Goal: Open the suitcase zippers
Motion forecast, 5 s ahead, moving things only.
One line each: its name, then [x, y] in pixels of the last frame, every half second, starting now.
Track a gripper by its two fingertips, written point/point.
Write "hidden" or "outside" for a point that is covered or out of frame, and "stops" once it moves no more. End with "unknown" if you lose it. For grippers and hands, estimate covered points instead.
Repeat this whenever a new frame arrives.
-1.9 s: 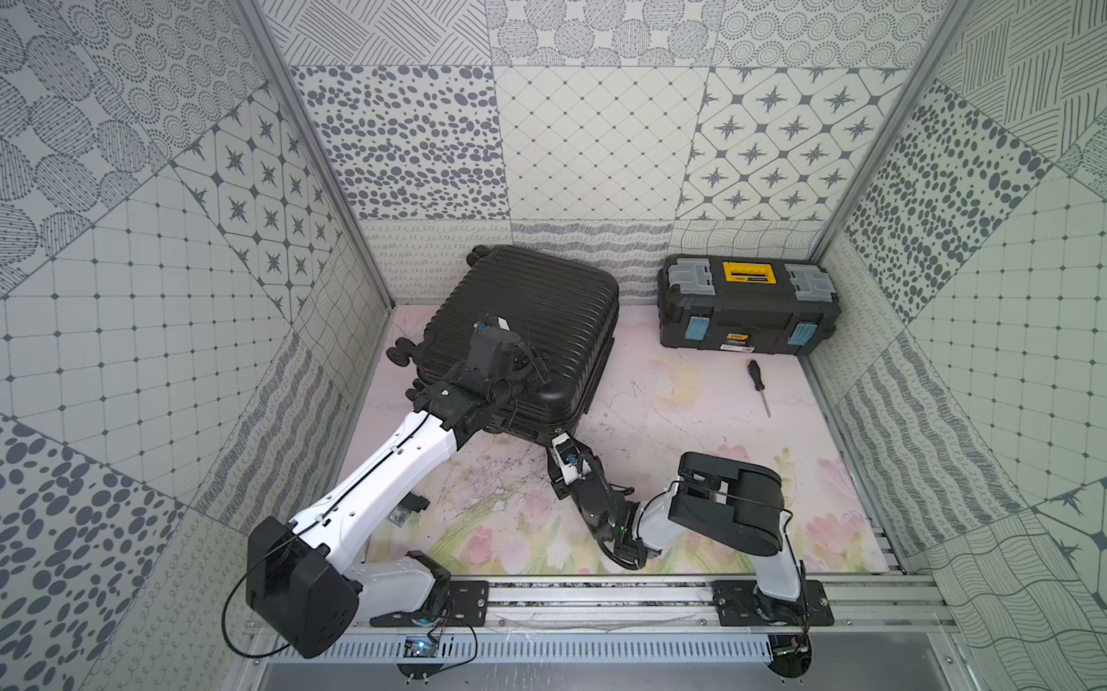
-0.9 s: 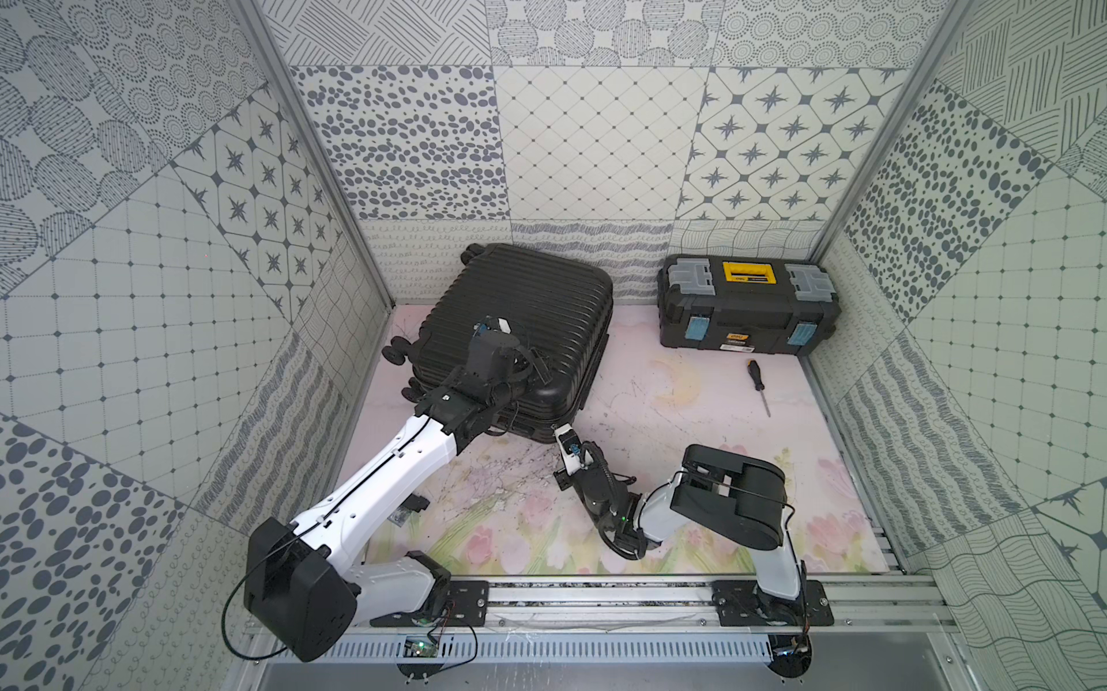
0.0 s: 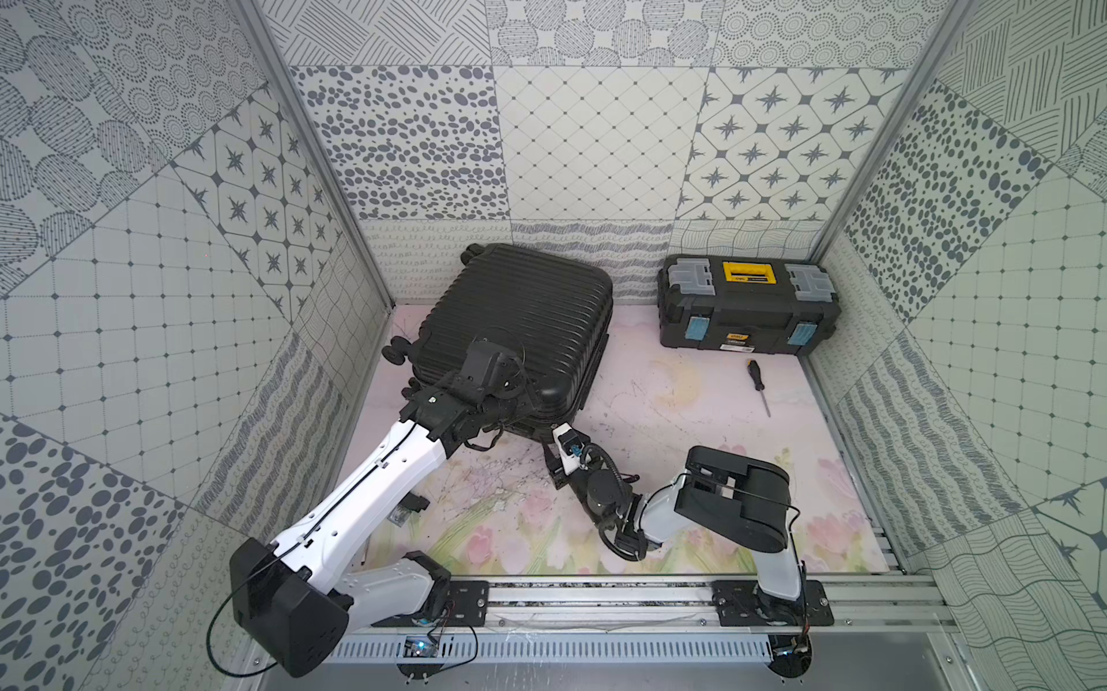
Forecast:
black hard-shell suitcase: [512, 342] [512, 342] [514, 341] [525, 337] [533, 336] [529, 343] [526, 354] [527, 359] [531, 357] stops
left gripper: [526, 406]/[534, 396] [526, 405]/[534, 395] [524, 403]/[533, 393] [515, 398]/[524, 388] [521, 385]/[530, 375] [549, 366]/[562, 357] [581, 374]/[595, 364] [591, 393]/[605, 382] [588, 397]/[601, 388] [584, 399]/[598, 390] [542, 389]/[557, 381]
right gripper: [543, 446]/[548, 442] [544, 441]/[549, 437] [552, 435]/[557, 431] [588, 434]/[593, 430] [614, 415]/[619, 411] [600, 423]/[605, 419] [584, 449]/[590, 446] [586, 454]/[591, 451] [597, 447]/[603, 444] [604, 443]/[609, 440] [608, 436]/[613, 432]

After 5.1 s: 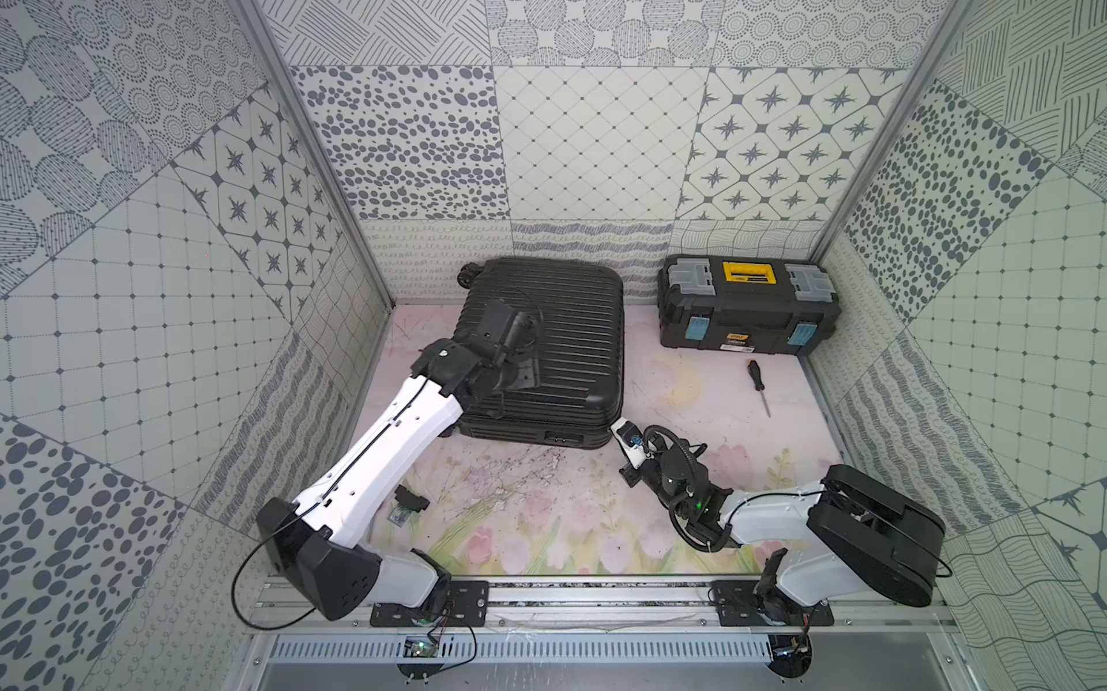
left gripper: [521, 384]/[536, 377] [449, 386]/[457, 378] [438, 377]/[444, 369] [441, 376]/[446, 368] [441, 375]/[446, 367] [445, 373]/[450, 363] [455, 358]/[461, 348] [500, 357]/[513, 349] [548, 416]/[564, 408] stops
right gripper: [611, 432]/[616, 428] [612, 430]/[617, 427] [611, 430]/[616, 427] [613, 423]/[619, 420] [621, 402]/[626, 399] [621, 364]/[625, 359] [617, 390]/[622, 387] [578, 445]/[584, 441] [569, 454]/[574, 451] [585, 441]/[590, 437] [640, 382]/[645, 378]

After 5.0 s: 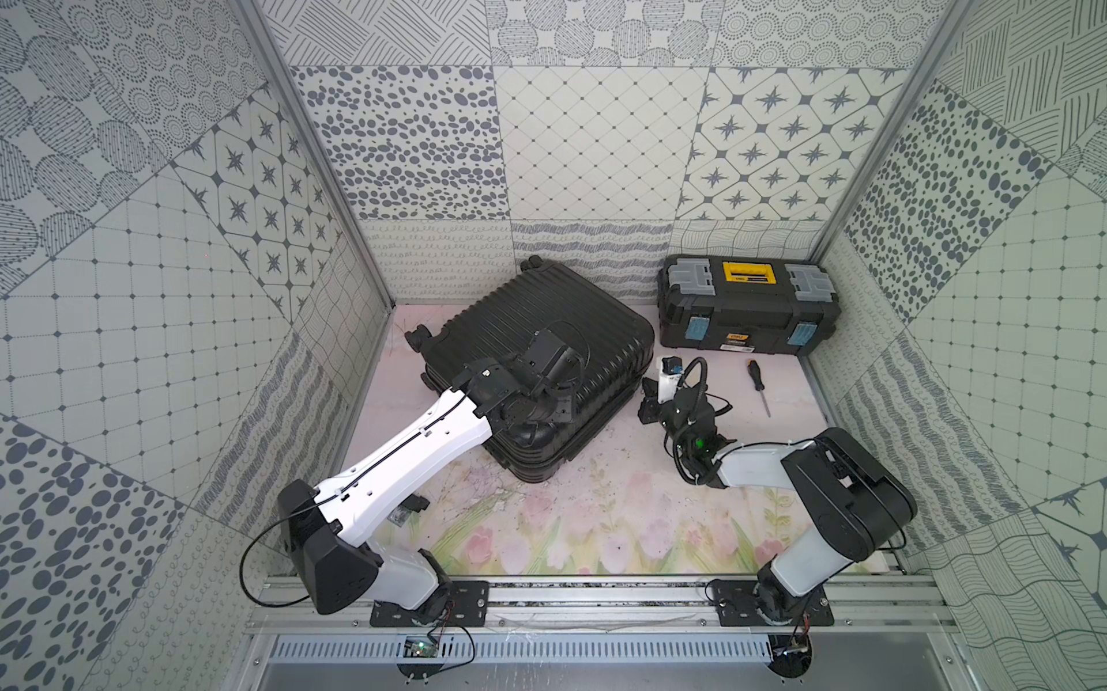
black hard-shell suitcase: [540, 365] [548, 375] [547, 396] [552, 399] [552, 399] [556, 391] [558, 388] stops
left gripper: [555, 422]/[571, 413] [524, 434]/[540, 425] [486, 458]/[503, 449] [469, 406]/[485, 396] [501, 434]/[517, 425] [590, 487]/[600, 480] [632, 487]/[641, 484] [639, 469]/[647, 466] [626, 466]/[634, 463] [629, 464]/[637, 461] [634, 461]/[642, 457]
right gripper: [640, 382]/[645, 378] [656, 389]/[661, 384] [656, 427]/[661, 423] [653, 442]/[658, 438] [654, 448]/[659, 445] [661, 446]/[666, 442] stops

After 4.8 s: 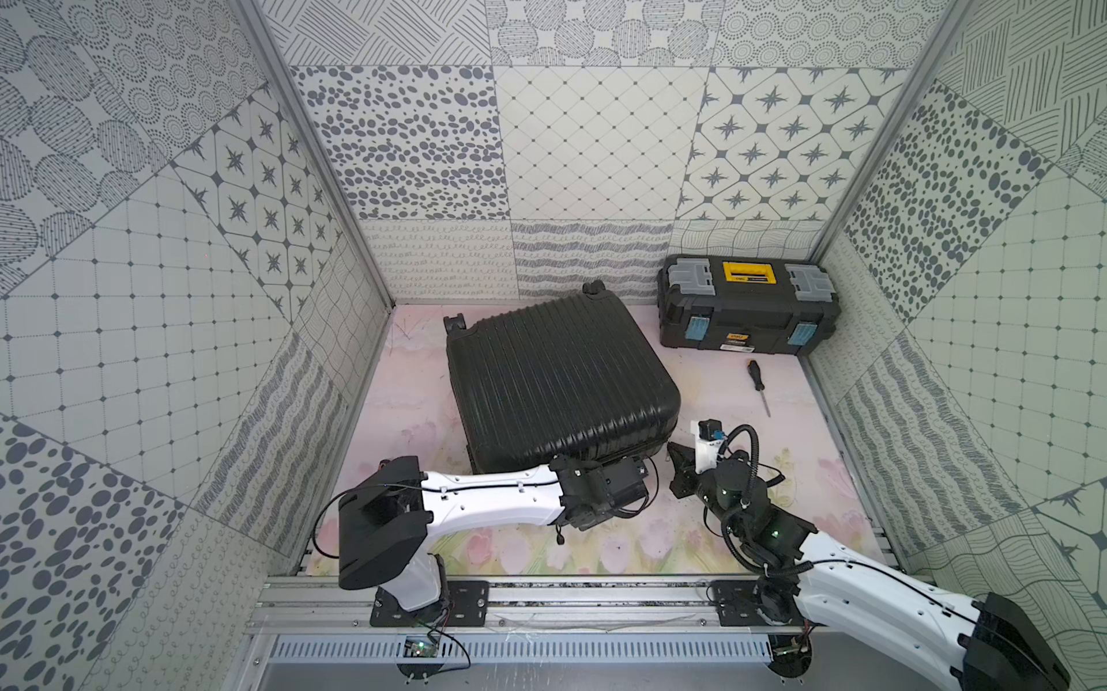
black hard-shell suitcase: [560, 384] [560, 382] [555, 387] [547, 408] [545, 439] [552, 460] [552, 461] [563, 454] [573, 426] [578, 408] [578, 408]
left gripper: [633, 463]/[642, 460] [635, 458]/[643, 454] [619, 460]/[628, 456] [587, 493]/[596, 492] [564, 541]/[573, 542] [549, 573]/[558, 574] [546, 576]/[554, 578] [571, 566]/[579, 567] [584, 545]/[591, 552] [554, 520]/[561, 524] [487, 481]/[496, 473]
right gripper: [666, 446]/[671, 442] [666, 446]/[671, 442] [666, 439]/[671, 435] [662, 432]/[667, 428] [659, 424]/[662, 418] [658, 400]/[661, 395] [653, 378]/[657, 372] [675, 365]/[679, 356] [689, 384]/[693, 377] [696, 422]/[699, 417] [693, 461]/[696, 456]

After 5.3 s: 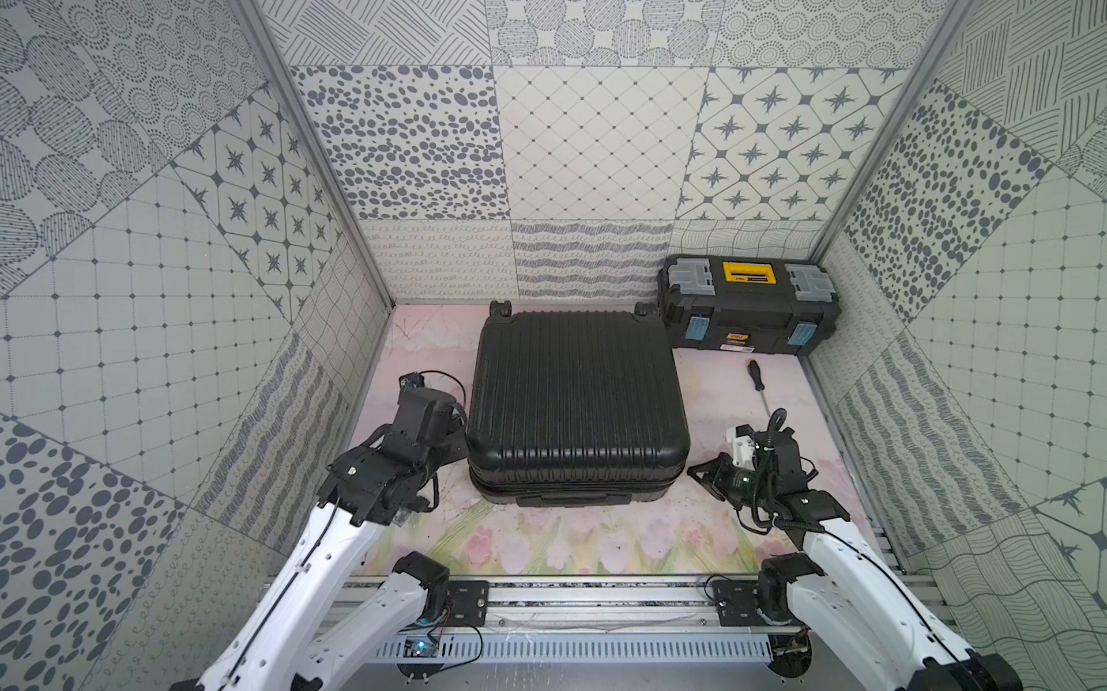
black hard-shell suitcase: [578, 408] [581, 408] [580, 405] [575, 401] [573, 398] [572, 395] [569, 382] [567, 358] [571, 318] stops
left gripper: [464, 449]/[469, 441] [474, 444]/[477, 437] [467, 421]/[472, 414] [458, 409]/[461, 394] [515, 503]/[525, 491] [546, 542]/[558, 532] [556, 498]/[567, 488] [559, 473]/[571, 463] [541, 489]/[553, 473] [536, 499]/[548, 480] [529, 472]/[538, 441]
right gripper: [687, 472]/[690, 466] [685, 470]/[688, 461] [686, 461]/[694, 450] [680, 444]/[690, 427] [675, 428]/[688, 408] [674, 420]/[688, 399] [666, 394]/[680, 374] [654, 337]/[666, 320] [657, 275]/[666, 263] [652, 288]/[659, 278] [664, 335]/[672, 311]

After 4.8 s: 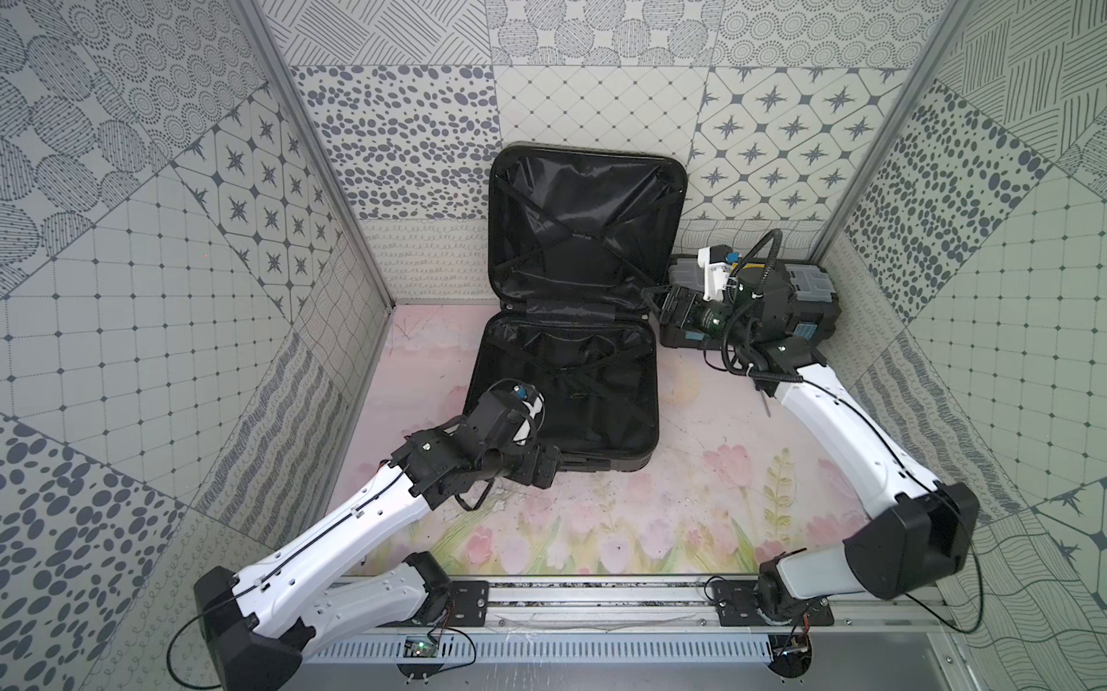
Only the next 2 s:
left gripper: [548, 485]/[559, 453] [500, 453]/[508, 425] [458, 423]/[463, 399] [453, 414]/[458, 392] [457, 412]/[462, 391]
right gripper: [647, 309]/[654, 287] [690, 374]/[699, 348] [721, 429]/[729, 400] [704, 423]/[704, 393] [700, 419]/[696, 389]

